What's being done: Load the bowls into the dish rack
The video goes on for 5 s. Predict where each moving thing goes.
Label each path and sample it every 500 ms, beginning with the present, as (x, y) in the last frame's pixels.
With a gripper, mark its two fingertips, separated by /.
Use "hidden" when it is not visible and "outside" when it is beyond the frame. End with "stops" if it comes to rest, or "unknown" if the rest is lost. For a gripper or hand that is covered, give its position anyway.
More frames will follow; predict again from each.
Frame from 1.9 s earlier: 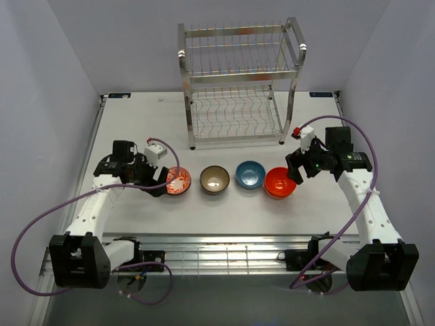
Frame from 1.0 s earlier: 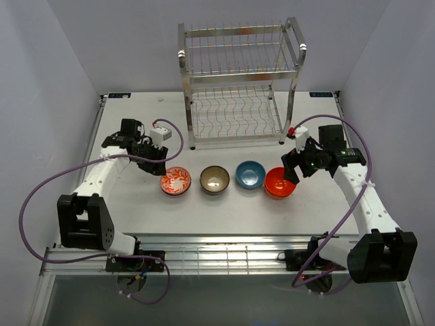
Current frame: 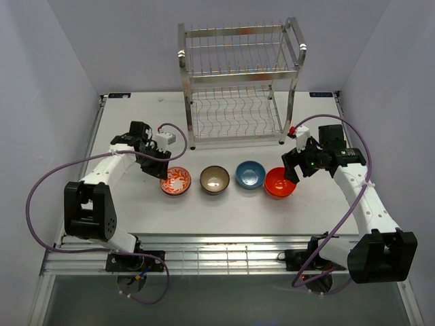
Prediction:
orange floral bowl: (175, 181) (175, 181) (175, 181) (176, 179) (177, 169) (180, 160) (183, 158) (185, 161) (186, 162) (189, 162) (230, 140)
robot's left gripper: (160, 175)/(167, 178) (162, 176)/(165, 178) (164, 175)/(164, 175) (165, 169)/(165, 169) (165, 163)/(165, 163) (168, 150)/(168, 150) (172, 151)/(172, 151) (173, 152)/(173, 152) (174, 154)/(174, 154) (176, 154)/(176, 154) (159, 145)/(177, 150)
robot's right gripper: (285, 176)/(301, 164) (285, 176)/(301, 164) (285, 176)/(301, 164) (278, 167)/(294, 155) (266, 164)/(281, 152) (242, 150)/(254, 148) (207, 151)/(223, 150) (193, 157)/(211, 153) (196, 161)/(209, 158) (199, 161)/(200, 160) (244, 140)/(245, 139)

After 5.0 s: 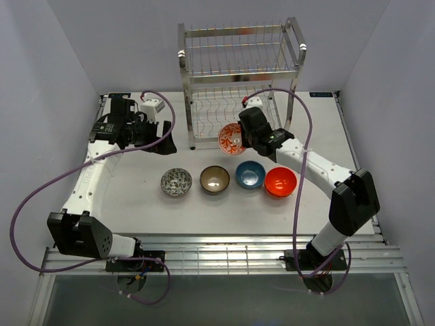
orange floral bowl: (233, 139) (241, 126) (243, 115) (241, 103) (247, 98) (255, 93) (253, 93) (259, 92) (261, 94) stops
robot's left gripper: (158, 145)/(176, 150) (158, 150)/(176, 154) (157, 152)/(175, 156) (155, 153)/(173, 158) (153, 155)/(171, 159) (152, 156)/(170, 160) (148, 161)/(166, 164) (148, 162)/(166, 165) (148, 164)/(165, 167) stops
robot's right gripper: (246, 137)/(248, 137) (256, 119)/(257, 118) (250, 109)/(251, 108) (251, 98)/(252, 97) (257, 96)/(258, 95) (262, 90)/(263, 89) (260, 87)/(261, 87) (268, 88)/(269, 88) (273, 90)/(274, 89) (268, 91)/(269, 90) (261, 95)/(268, 91)

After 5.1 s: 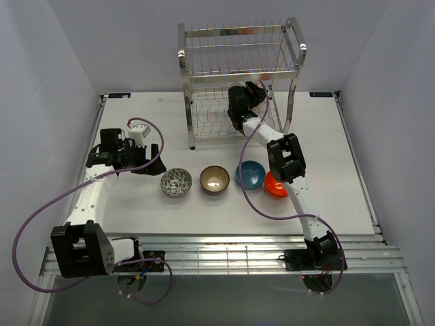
black-and-white patterned bowl: (176, 183) (176, 183) (176, 183) (176, 183) (176, 183) (176, 183) (170, 184) (172, 176) (176, 158) (176, 158) (179, 159)
robot's left gripper: (148, 166)/(165, 169) (149, 166)/(166, 169) (149, 166)/(166, 169) (149, 166)/(166, 169) (149, 168)/(165, 171) (152, 181)/(163, 183) (161, 187)/(167, 188) (165, 178)/(165, 178) (169, 158)/(169, 158) stops
robot's right gripper: (261, 95)/(268, 91) (253, 99)/(265, 91) (245, 105)/(258, 95) (244, 114)/(256, 103) (239, 120)/(251, 106) (240, 128)/(258, 113) (235, 153)/(252, 136) (222, 167)/(238, 152) (196, 153)/(214, 142) (192, 155)/(209, 147) (195, 152)/(212, 145)

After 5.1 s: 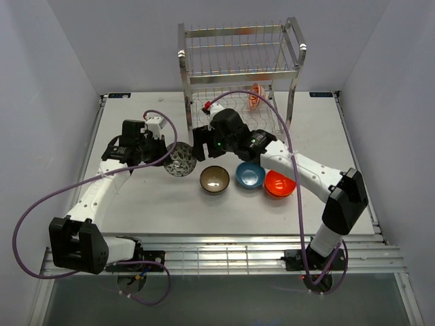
black-and-white patterned bowl: (180, 159) (183, 159) (197, 158) (211, 149) (221, 134) (231, 121) (236, 109) (236, 99) (240, 94) (245, 93) (247, 93)
robot's left gripper: (170, 160)/(170, 160) (175, 160)/(175, 160) (170, 157)/(186, 158) (165, 155)/(184, 157) (165, 155)/(183, 157) (165, 155)/(183, 157) (164, 155)/(183, 157) (164, 156)/(183, 159) (163, 159)/(182, 161) (162, 159)/(181, 162) (161, 162)/(179, 164)
robot's right gripper: (193, 153)/(210, 147) (194, 158)/(204, 154) (202, 154)/(204, 154) (232, 141)/(234, 140) (235, 127)/(237, 126) (243, 113)/(245, 111) (241, 106)/(243, 105) (243, 89)/(245, 88) (247, 89)/(248, 88) (252, 90)/(253, 89) (255, 90)/(257, 89)

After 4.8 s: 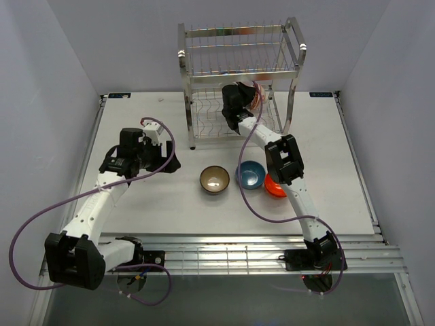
robot's left gripper: (161, 162)/(179, 164) (160, 162)/(178, 165) (160, 163)/(178, 166) (161, 163)/(179, 166) (161, 163)/(179, 166) (161, 163)/(179, 166) (160, 163)/(178, 166) (160, 163)/(178, 166) (160, 163)/(178, 166) (161, 165)/(179, 169) (165, 165)/(180, 174)
robot's right gripper: (254, 90)/(256, 89) (254, 90)/(256, 89) (249, 92)/(251, 91) (250, 91)/(251, 90) (249, 93)/(253, 90) (242, 95)/(247, 92) (238, 94)/(247, 89) (237, 100)/(247, 94) (235, 115)/(245, 108) (232, 131)/(246, 121) (241, 153)/(257, 134)

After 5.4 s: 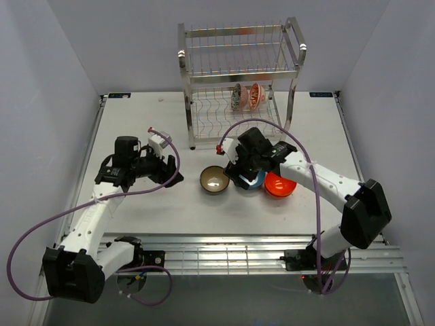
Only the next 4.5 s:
brown bowl: (215, 180) (215, 180) (215, 180) (221, 171) (228, 164) (232, 163) (232, 165) (233, 166) (233, 168) (231, 170)
robot's left gripper: (170, 168)/(183, 177) (172, 168)/(181, 182) (181, 173)/(185, 189) (191, 173)/(193, 190) (227, 174)/(225, 187) (234, 178)/(233, 189) (233, 177)/(231, 188) (232, 175)/(230, 186) (231, 184)/(231, 185) (233, 188)/(233, 189)
robot's right gripper: (236, 184)/(244, 168) (226, 180)/(237, 171) (225, 176)/(232, 172) (228, 173)/(229, 173) (241, 153)/(242, 153) (245, 161)/(246, 161) (247, 162)/(248, 162) (246, 163)/(247, 162) (245, 164)/(246, 164) (250, 130)/(270, 127)

